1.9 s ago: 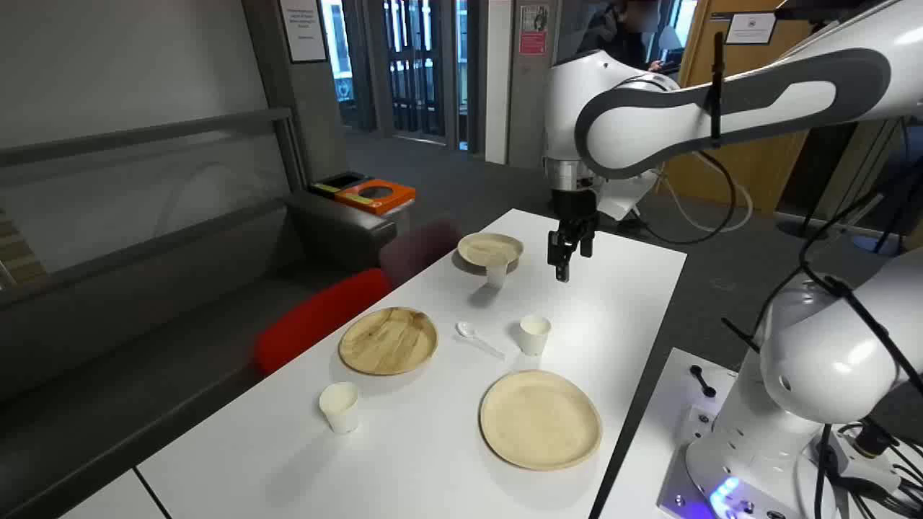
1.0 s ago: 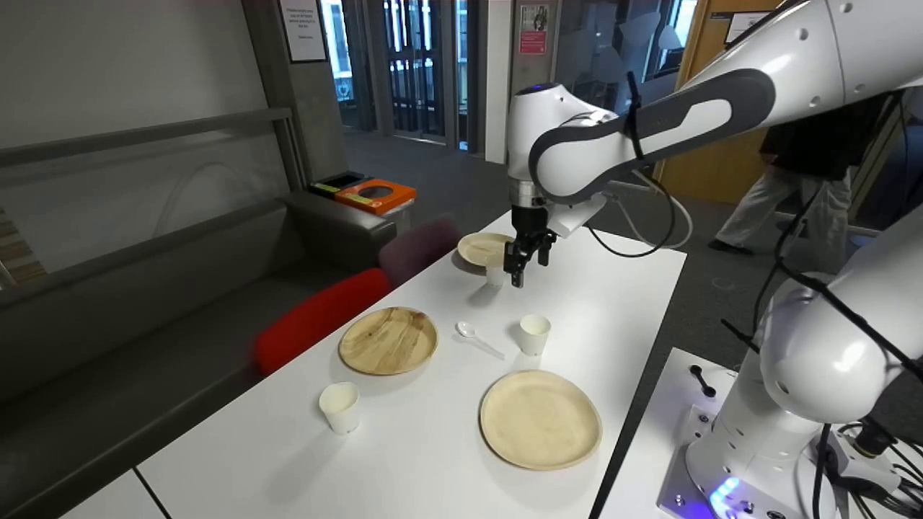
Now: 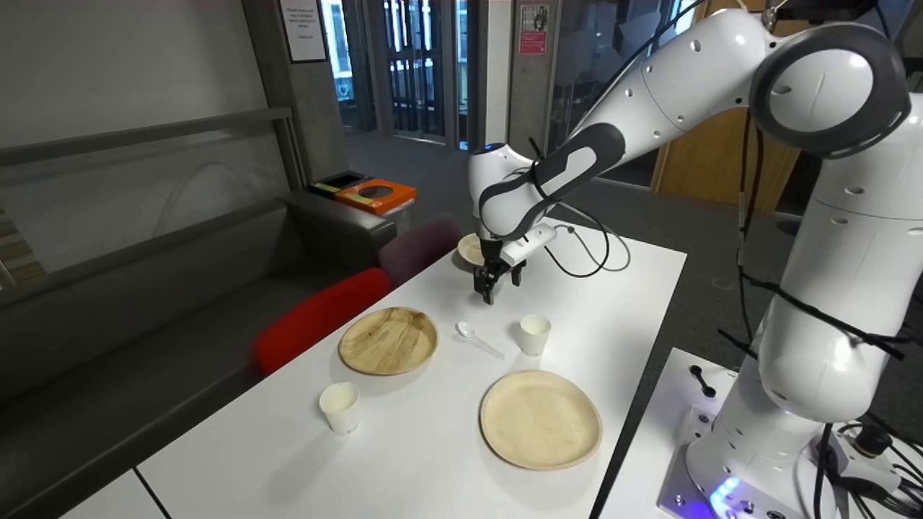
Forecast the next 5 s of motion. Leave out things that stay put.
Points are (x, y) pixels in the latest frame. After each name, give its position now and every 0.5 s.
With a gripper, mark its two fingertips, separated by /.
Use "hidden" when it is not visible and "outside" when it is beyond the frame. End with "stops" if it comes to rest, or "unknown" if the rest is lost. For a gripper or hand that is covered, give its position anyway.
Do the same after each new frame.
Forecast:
gripper: (515, 284)/(490, 302) (515, 288)/(490, 306) (510, 305)/(486, 322) (504, 312)/(480, 329) (496, 315)/(471, 330) (490, 319)/(465, 334) (486, 323)/(460, 338) (481, 328)/(464, 338) (483, 323)/(463, 335) (480, 323)/(461, 335) (474, 328)/(455, 339)

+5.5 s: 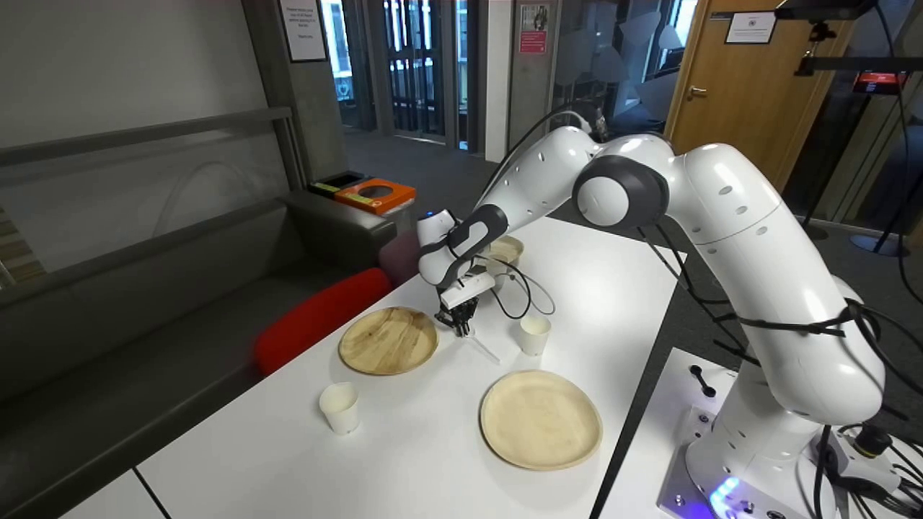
white plastic spoon: (477, 342) (477, 342) (476, 340) (483, 343) (478, 340) (470, 336) (463, 332) stops
white plastic spoon: (477, 343) (477, 343) (476, 342) (483, 344) (478, 341) (470, 337) (463, 334) stops
gripper: (467, 333)/(464, 335) (467, 332)/(464, 334) (464, 330)/(463, 331) (472, 335)/(471, 335) (458, 320)/(457, 321) stops

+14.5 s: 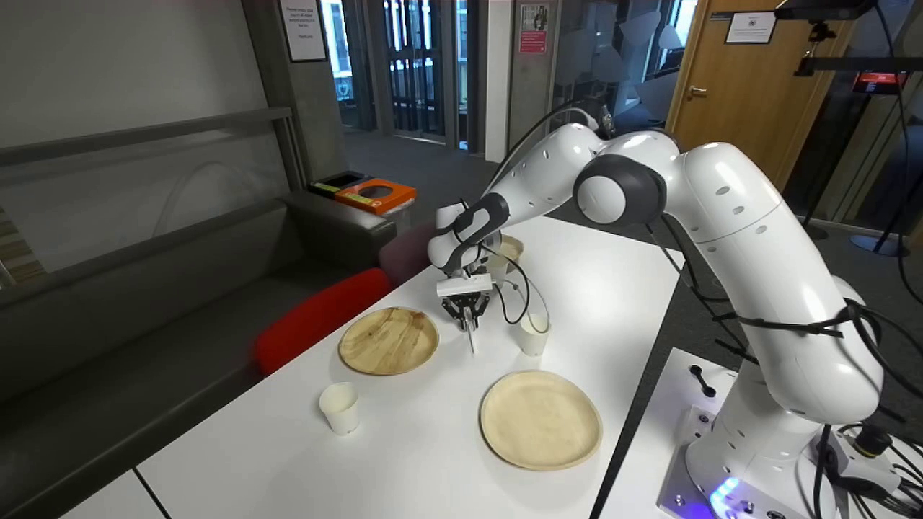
white plastic spoon: (470, 332) (470, 333) (472, 333) (470, 333) (469, 331) (470, 327) (469, 315) (479, 317) (494, 324) (508, 331) (529, 343)
gripper: (476, 328)/(467, 329) (474, 328)/(469, 329) (473, 328)/(470, 329) (473, 328)/(470, 328) (472, 326)/(469, 326) (471, 319)/(469, 319) (470, 309)/(468, 309) (463, 299)/(461, 299) (464, 308)/(462, 309) (503, 325)/(501, 326) (528, 339)/(527, 341)

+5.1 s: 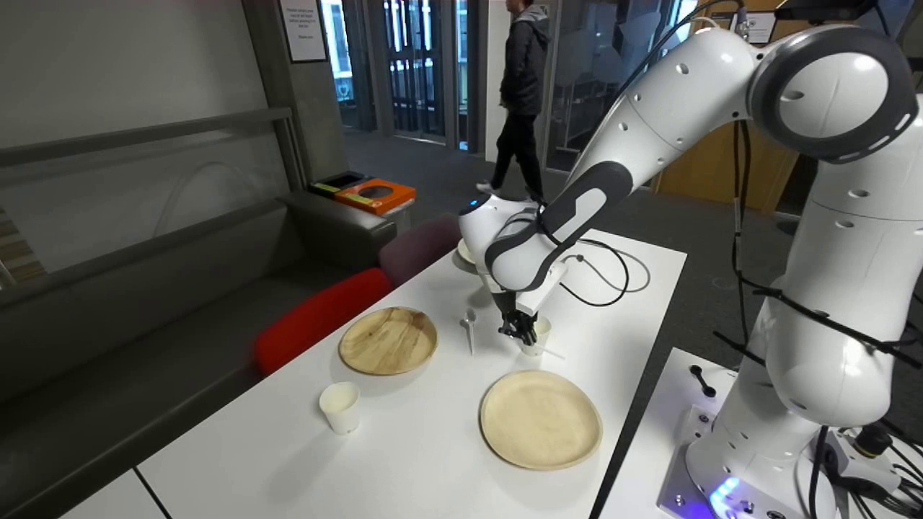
white plastic spoon: (532, 345) (536, 359) (540, 391) (553, 418) (558, 422) (557, 421) (558, 420) (557, 418) (557, 418) (552, 417) (546, 415)
gripper: (531, 341)/(529, 343) (540, 353)/(539, 355) (530, 391)/(528, 393) (553, 414)/(551, 415) (562, 409)/(548, 421) (565, 403)/(546, 421) (558, 412)/(553, 416) (554, 412)/(552, 414) (554, 412)/(552, 414) (551, 414)/(549, 416) (543, 413)/(542, 414)

